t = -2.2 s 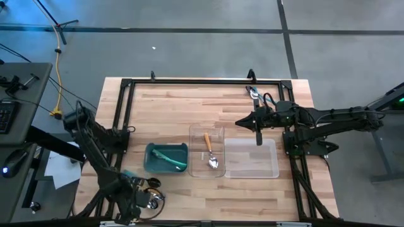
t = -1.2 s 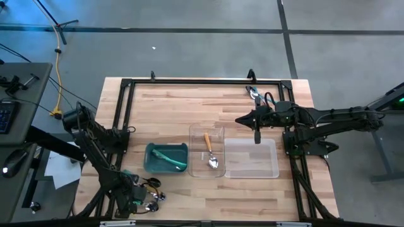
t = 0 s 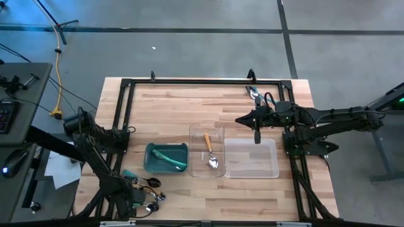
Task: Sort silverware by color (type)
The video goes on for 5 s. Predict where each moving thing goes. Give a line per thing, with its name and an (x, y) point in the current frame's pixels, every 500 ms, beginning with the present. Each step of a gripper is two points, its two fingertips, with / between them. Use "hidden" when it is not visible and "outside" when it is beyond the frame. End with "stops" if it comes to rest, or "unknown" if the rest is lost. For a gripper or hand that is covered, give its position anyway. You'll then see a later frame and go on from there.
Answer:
green-handled spoon: (141, 204) (140, 195) (143, 192) (144, 192) (145, 192) (145, 192) (145, 192) (145, 192) (144, 191) (143, 191) (146, 189)
robot's left gripper: (131, 201)/(130, 207) (132, 192)/(130, 198) (136, 190)/(135, 197) (128, 192)/(127, 198) (128, 189)/(127, 195) (124, 196)/(124, 202) (127, 195)/(127, 201) (129, 194)/(129, 200) (129, 196)/(129, 198) stops

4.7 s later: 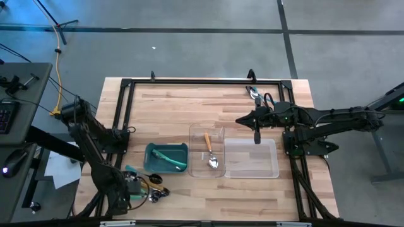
green-handled spoon: (143, 192) (149, 188) (159, 185) (169, 162) (178, 135) (188, 108) (185, 117) (185, 118) (181, 129) (171, 155) (169, 162)
green-handled spoon: (143, 194) (149, 192) (152, 194) stops
robot's left gripper: (128, 198)/(128, 200) (135, 194)/(135, 196) (148, 186)/(148, 188) (150, 187)/(150, 188) (175, 140)/(175, 142) (190, 114)/(190, 115) (189, 124)/(189, 125) (189, 125)/(189, 127) (189, 127)/(189, 129) (166, 154)/(165, 156) (159, 155)/(158, 157)
robot's right gripper: (236, 121)/(236, 121) (236, 120)/(236, 120) (236, 120)/(236, 120) (236, 120)/(236, 120) (235, 118)/(235, 118) (233, 113)/(233, 113) (223, 122)/(223, 122) stops

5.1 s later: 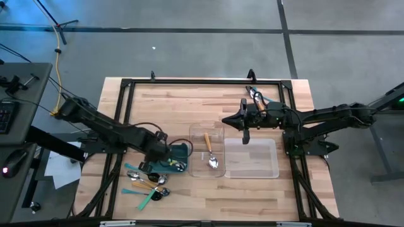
robot's left gripper: (160, 155)/(159, 157) (160, 153)/(160, 155) (161, 152)/(159, 156) (160, 154)/(158, 158) (167, 148)/(165, 152) (182, 118)/(182, 122) (184, 121)/(184, 124) stops
robot's right gripper: (222, 120)/(222, 120) (222, 121)/(222, 121) (222, 121)/(222, 121) (222, 122)/(222, 122) (222, 122)/(222, 122) (222, 122)/(222, 122) (222, 122)/(222, 122) (222, 122)/(222, 122) (222, 122)/(222, 122) (222, 122)/(222, 122) (223, 109)/(224, 108)

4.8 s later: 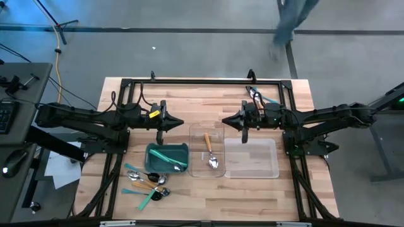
robot's left gripper: (184, 122)/(184, 122) (184, 122)/(184, 122) (184, 122)/(184, 122) (184, 123)/(184, 123) (184, 122)/(184, 122) (184, 121)/(184, 121) (184, 121)/(184, 121) (184, 121)/(184, 121) (180, 125)/(180, 129) (159, 161)/(158, 168) (138, 188)/(142, 195)
robot's right gripper: (222, 120)/(222, 120) (231, 93)/(235, 89) (231, 94)/(237, 88) (217, 113)/(219, 105) (221, 114)/(222, 106) (222, 118)/(222, 109) (222, 116)/(222, 112) stops

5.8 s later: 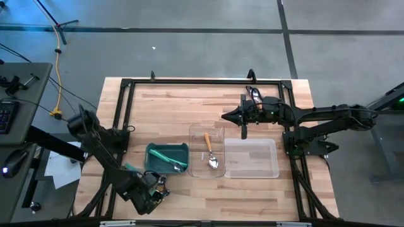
green-handled spoon: (153, 192) (153, 192) (154, 192) (157, 192) (158, 191) (161, 192) (182, 155) (190, 128) (185, 124) (183, 126) (174, 143)
robot's left gripper: (140, 197)/(145, 202) (142, 200)/(147, 205) (143, 201)/(148, 206) (147, 203)/(148, 204) (148, 201)/(149, 203) (147, 197)/(148, 199) (176, 154)/(176, 156) (192, 133)/(193, 135) (190, 133)/(190, 135) (190, 133)/(190, 135) (167, 150)/(166, 152)

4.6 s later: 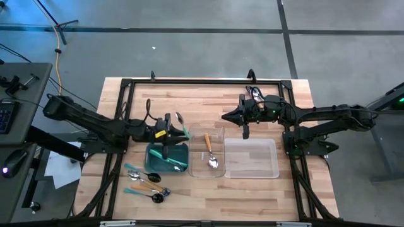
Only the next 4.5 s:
green-handled spoon: (183, 126) (172, 147) (167, 160) (166, 164) stops
robot's left gripper: (189, 136)/(189, 138) (162, 152)/(161, 153) (155, 156)/(154, 158) (155, 155)/(153, 159) (156, 155)/(154, 161) (171, 137)/(170, 144) (178, 111)/(178, 117) (180, 114)/(180, 119) (180, 117)/(180, 117) (180, 117)/(180, 117)

